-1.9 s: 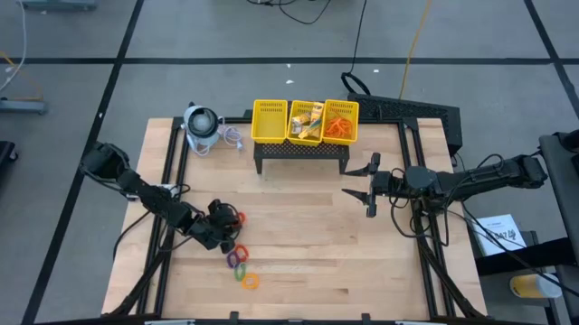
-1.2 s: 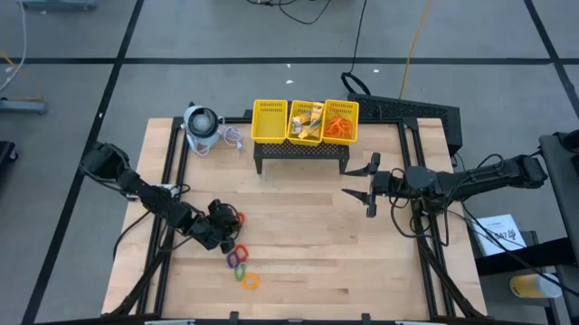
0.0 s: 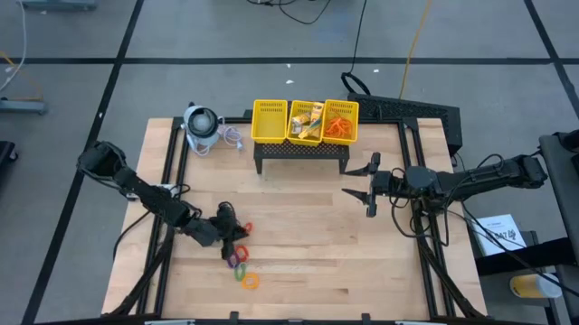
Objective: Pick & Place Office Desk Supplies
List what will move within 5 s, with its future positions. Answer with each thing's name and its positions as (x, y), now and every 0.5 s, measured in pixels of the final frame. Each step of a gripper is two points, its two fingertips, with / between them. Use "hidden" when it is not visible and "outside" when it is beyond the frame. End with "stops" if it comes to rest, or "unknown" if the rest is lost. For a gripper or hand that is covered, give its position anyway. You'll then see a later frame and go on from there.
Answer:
red hair tie: (247, 228) (248, 212) (248, 196) (249, 185) (249, 180) (249, 171) (246, 153) (253, 134) (260, 130) (268, 127) (271, 125)
robot's left gripper: (249, 232)/(249, 235) (254, 218)/(253, 221) (249, 201)/(249, 204) (250, 191)/(251, 194) (251, 185)/(251, 189) (251, 176)/(252, 179) (250, 158)/(251, 161) (256, 136)/(258, 138) (269, 110)/(271, 112) (269, 113)/(273, 115) (262, 107)/(271, 115)
robot's right gripper: (343, 187)/(345, 173) (343, 187)/(345, 173) (346, 187)/(347, 173) (359, 188)/(360, 174) (363, 196)/(362, 183) (361, 201)/(360, 188) stops

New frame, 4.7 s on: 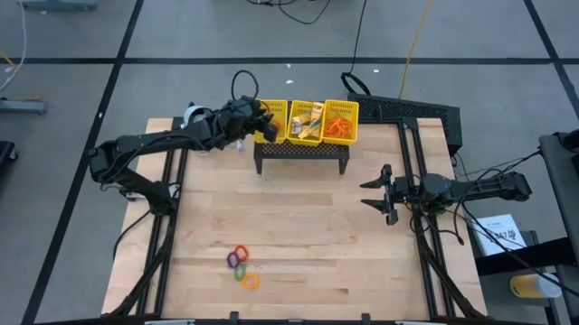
robot's left gripper: (266, 110)/(273, 114) (253, 111)/(262, 120) (234, 127)/(242, 137) (221, 140)/(228, 150) (217, 149)/(223, 159) (223, 160)/(226, 171) (234, 176)/(234, 186) (250, 188)/(252, 199) (258, 202)/(262, 214) (246, 232)/(251, 242) (248, 246)/(255, 255)

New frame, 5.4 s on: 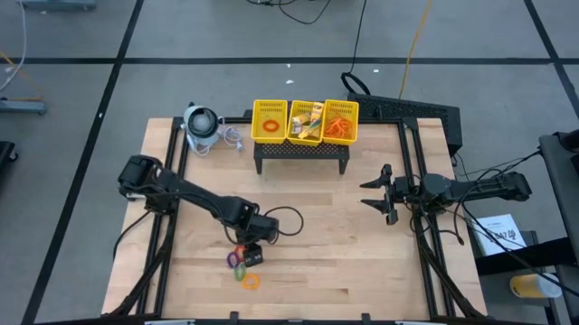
red hair tie: (241, 254) (241, 254) (242, 254) hidden (267, 240) (278, 237) (289, 233) (289, 227) (273, 212) (260, 183) (253, 157)
robot's left gripper: (252, 243)/(255, 254) (232, 234)/(237, 246) (235, 238)/(240, 250) (239, 243)/(241, 249) (250, 239)/(251, 241) (270, 226)/(270, 227) (286, 229)/(287, 229) (288, 221)/(288, 222) (270, 209)/(270, 209) (255, 178)/(255, 179) (248, 158)/(248, 158)

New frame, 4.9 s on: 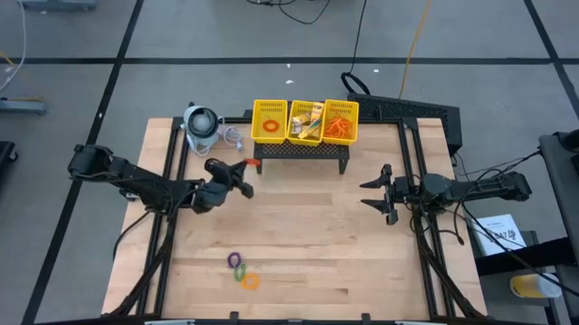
red hair tie: (252, 162) (258, 137) (261, 123) (273, 122) (274, 124) stops
robot's left gripper: (247, 161)/(247, 162) (250, 136)/(251, 137) (254, 119)/(255, 120) (265, 120)/(265, 120) (264, 120)/(265, 121) (268, 120)/(270, 122) (266, 120)/(272, 126) (249, 131)/(254, 137) (237, 162)/(241, 167) (251, 193)/(253, 198) (263, 225)/(261, 232)

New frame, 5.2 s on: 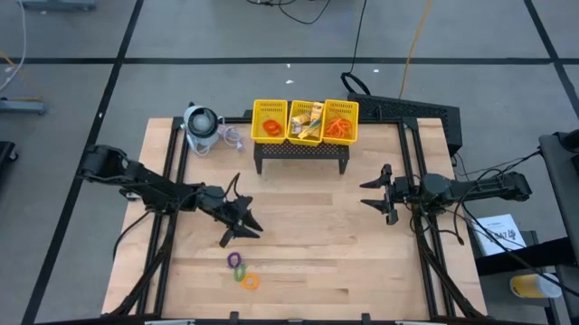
robot's left gripper: (263, 231)/(260, 237) (264, 227)/(262, 233) (257, 238)/(256, 242) (250, 247)/(251, 252) (234, 254)/(238, 259) (230, 246)/(234, 252) (227, 252)/(231, 257) (231, 251)/(234, 257) (234, 249)/(236, 253) (237, 246)/(237, 246) (261, 232)/(261, 232)

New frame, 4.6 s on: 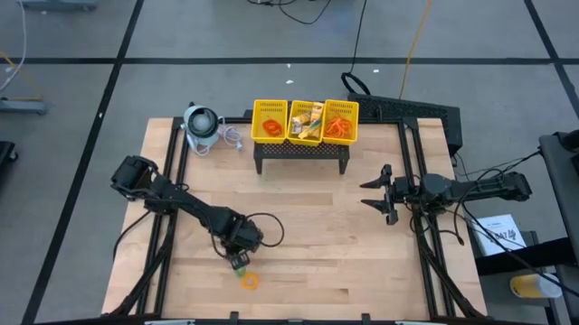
purple hair tie: hidden hidden (277, 236) (270, 223) (258, 202) (248, 179) (243, 156) (247, 139) hidden hidden hidden
robot's left gripper: (238, 244)/(239, 244) (264, 233)/(264, 233) (282, 232)/(282, 233) (275, 221)/(275, 221) (259, 200)/(259, 200) (243, 165)/(243, 166) (241, 151)/(241, 151) (245, 133)/(246, 134) (261, 116)/(262, 116) (265, 114)/(265, 114) (270, 119)/(270, 120)

